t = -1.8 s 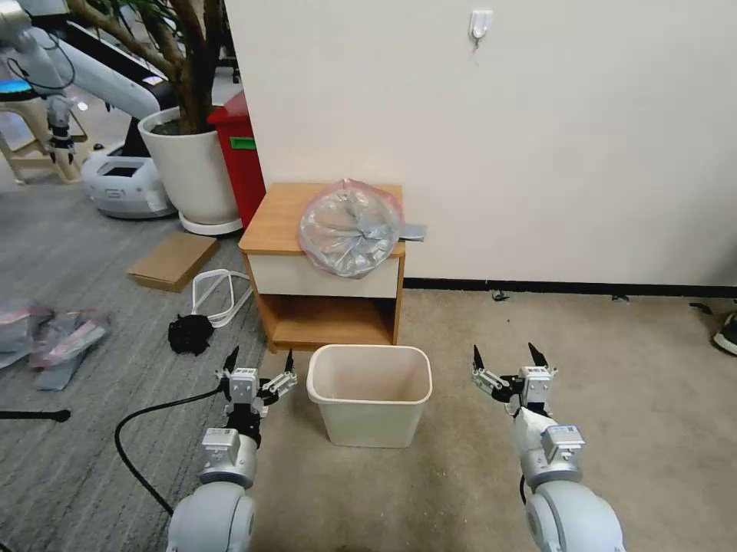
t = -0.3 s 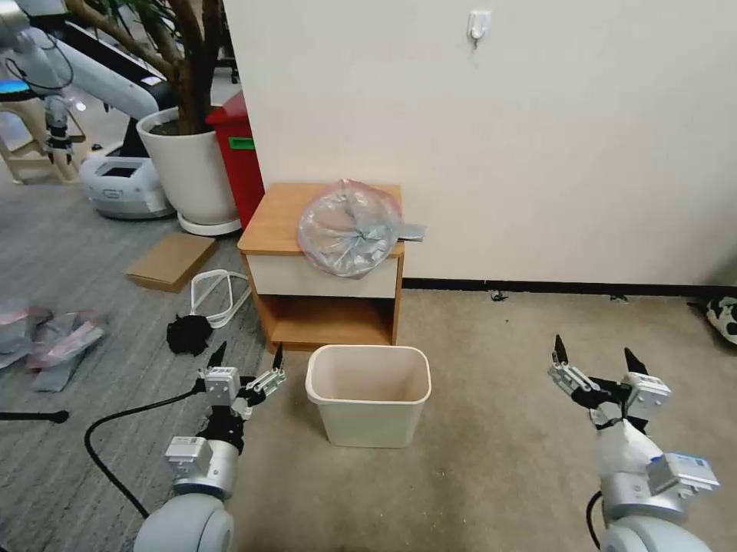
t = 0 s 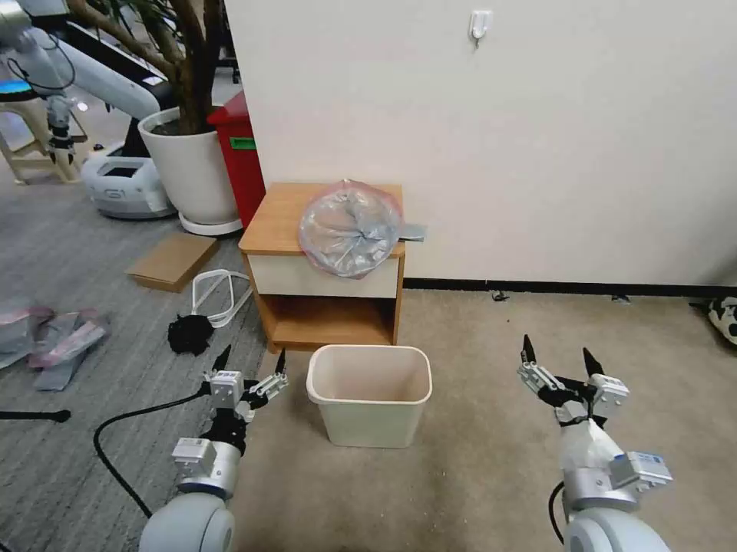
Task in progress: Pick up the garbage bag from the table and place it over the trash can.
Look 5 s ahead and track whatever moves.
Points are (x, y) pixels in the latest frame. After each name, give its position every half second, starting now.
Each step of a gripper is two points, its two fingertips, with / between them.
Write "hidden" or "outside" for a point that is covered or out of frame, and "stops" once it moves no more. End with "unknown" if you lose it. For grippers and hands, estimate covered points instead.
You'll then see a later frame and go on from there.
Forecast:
robot's left gripper: (231, 349)/(284, 351) (229, 346)/(283, 348) (217, 352)/(273, 352) (199, 361)/(256, 358) (186, 365)/(244, 360) (172, 371)/(232, 364) (173, 376)/(232, 368) (167, 378)/(227, 370) stops
robot's right gripper: (584, 351)/(527, 338) (565, 333)/(512, 324) (509, 312)/(470, 298) (457, 299)/(435, 271) (433, 273)/(417, 240) (421, 257)/(409, 223) (423, 253)/(411, 220) (423, 248)/(411, 217) (419, 243)/(409, 218) (414, 232)/(411, 226) (414, 232)/(414, 232)

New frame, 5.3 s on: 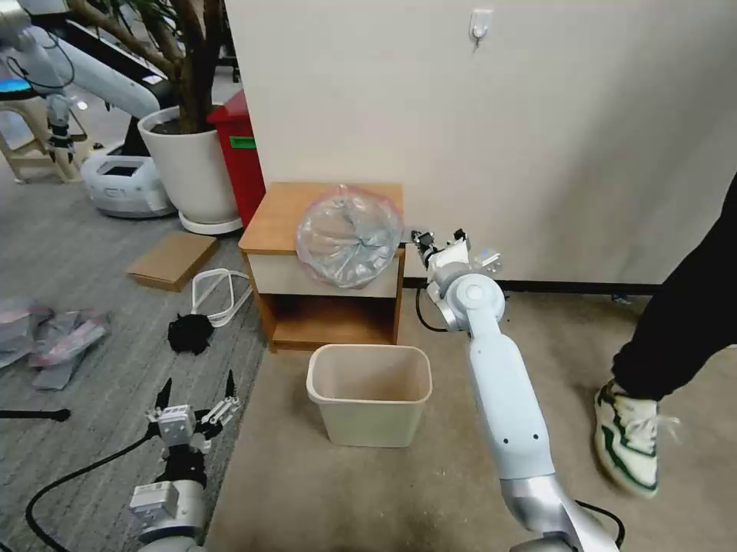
translucent gray garbage bag: (350, 237) (343, 255) (328, 370) stops
robot's left gripper: (171, 382)/(230, 373) (183, 378)/(241, 370) (188, 376)/(245, 368) (192, 376)/(249, 368) (195, 368)/(252, 363) (195, 364)/(253, 361) (200, 357)/(259, 356) (250, 339)/(304, 344) (287, 357)/(332, 356) (283, 356)/(327, 355) (283, 360)/(325, 358)
robot's right gripper: (413, 233)/(413, 232) (410, 239)/(410, 238) (389, 322)/(389, 322) (378, 347)/(378, 347) (389, 352)/(381, 345) (421, 351)/(392, 338) (436, 346)/(397, 332) (453, 340)/(414, 325) (464, 347)/(426, 330) (465, 349)/(429, 332) (467, 350)/(433, 335)

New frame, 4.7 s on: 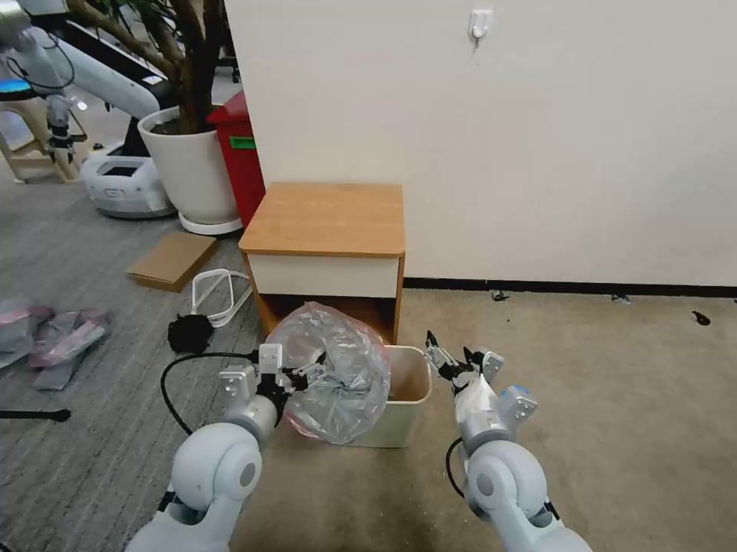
translucent gray garbage bag: (328, 373) (327, 374) (328, 375) (329, 376) (331, 377) (334, 378) (337, 379) (340, 379) (345, 380) (341, 382) (333, 382)
robot's left gripper: (283, 356)/(325, 355) (283, 360)/(323, 357) (290, 364)/(324, 361) (297, 367)/(331, 364) (294, 368)/(328, 364) (299, 371)/(331, 368) (305, 372)/(336, 369) (308, 376)/(336, 372) (322, 377)/(331, 376) (323, 377)/(325, 376) (312, 371)/(315, 371)
robot's right gripper: (464, 350)/(429, 333) (467, 352)/(435, 336) (468, 353)/(439, 339) (470, 352)/(443, 339) (470, 351)/(446, 339) (468, 350)/(449, 340) (472, 350)/(454, 341) (472, 348)/(455, 340) (473, 349)/(459, 341) (476, 348)/(462, 341) (479, 331)/(446, 324)

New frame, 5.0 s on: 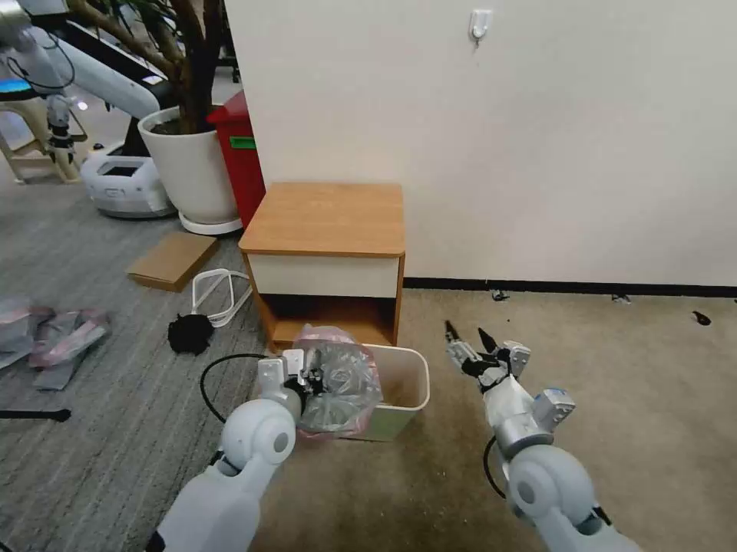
translucent gray garbage bag: (333, 382) (321, 381) (320, 388) (318, 392) (318, 394) (319, 397) (320, 399) (327, 403) (342, 400) (360, 393) (373, 384)
beige trash can: (365, 389) (357, 388) (357, 388) (356, 389) (357, 391) (357, 393) (358, 395) (360, 398) (367, 405) (382, 413) (391, 411)
robot's left gripper: (312, 371)/(315, 371) (301, 367)/(304, 367) (304, 367)/(306, 368) (303, 369)/(306, 370) (302, 368)/(304, 368) (304, 372)/(307, 372) (305, 372)/(308, 373) (304, 376)/(307, 377) (308, 381)/(310, 381) (326, 378)/(328, 379) (335, 373)/(337, 373)
robot's right gripper: (479, 331)/(446, 324) (399, 354)/(359, 368) (382, 362)/(345, 366) (371, 370)/(342, 373) (374, 377)/(347, 380) (363, 376)/(337, 378) (348, 373)/(338, 374) (355, 366)/(355, 366) (376, 351)/(375, 351) (391, 350)/(391, 350) (413, 355)/(413, 355)

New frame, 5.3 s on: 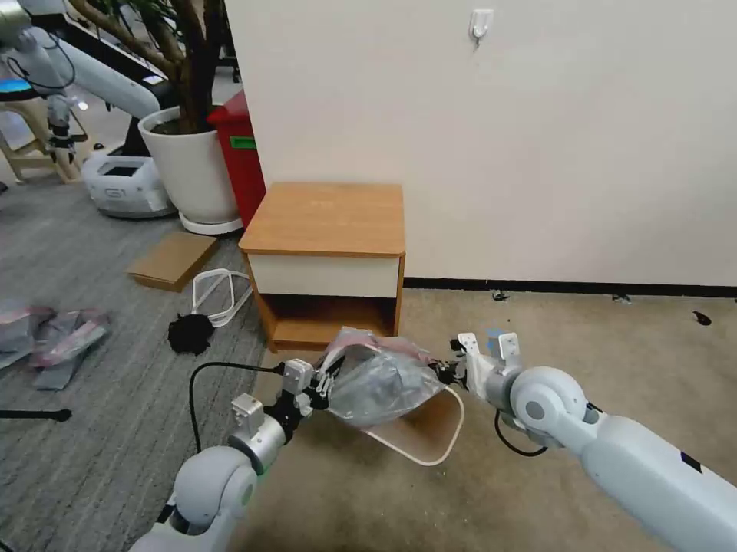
translucent gray garbage bag: (378, 378) (378, 372) (383, 372) (385, 365) (384, 361) (383, 361) (382, 363) (378, 363) (375, 359) (376, 359) (380, 365)
beige trash can: (394, 406) (385, 394) (380, 388) (377, 379) (372, 369) (374, 366) (375, 365) (370, 361) (366, 357) (367, 358) (371, 363)
robot's left gripper: (340, 358)/(343, 359) (333, 341)/(336, 342) (329, 339)/(331, 339) (333, 328)/(335, 329) (321, 323)/(323, 324) (322, 321)/(324, 321) (321, 321)/(324, 321) (315, 325)/(318, 325) (311, 328)/(314, 328) (315, 330)/(318, 330) (318, 335)/(321, 335)
robot's right gripper: (426, 364)/(426, 364) (440, 367)/(439, 367) (457, 365)/(457, 365) (464, 374)/(464, 374) (464, 376)/(463, 376) (458, 384)/(458, 384) (451, 390)/(451, 390) (456, 379)/(446, 382) (477, 357)/(446, 369) (483, 355)/(443, 365) (487, 353)/(447, 361)

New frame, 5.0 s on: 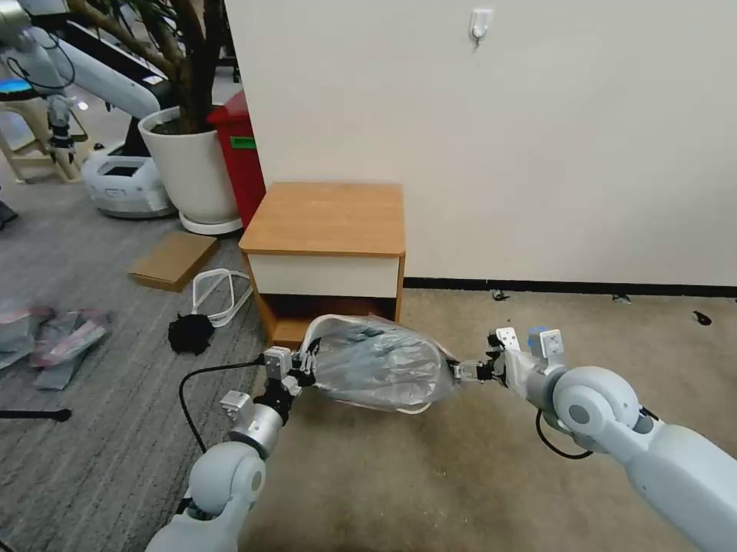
translucent gray garbage bag: (380, 365) (377, 363) (366, 347) (363, 340) (366, 338) stops
beige trash can: (371, 363) (368, 362) (353, 348) (348, 342) stops
robot's left gripper: (318, 335)/(321, 335) (315, 335)/(317, 336) (301, 329)/(304, 329) (294, 323)/(297, 323) (296, 324)/(299, 323) stops
robot's right gripper: (487, 353)/(447, 361) (485, 358)/(446, 363) (485, 339)/(448, 331) (447, 376)/(416, 358) (394, 399)/(364, 382) (388, 388)/(363, 370) (381, 381)/(359, 362) (374, 371)/(362, 360) (368, 371)/(367, 369) (373, 362)/(372, 361) (378, 364)/(369, 357)

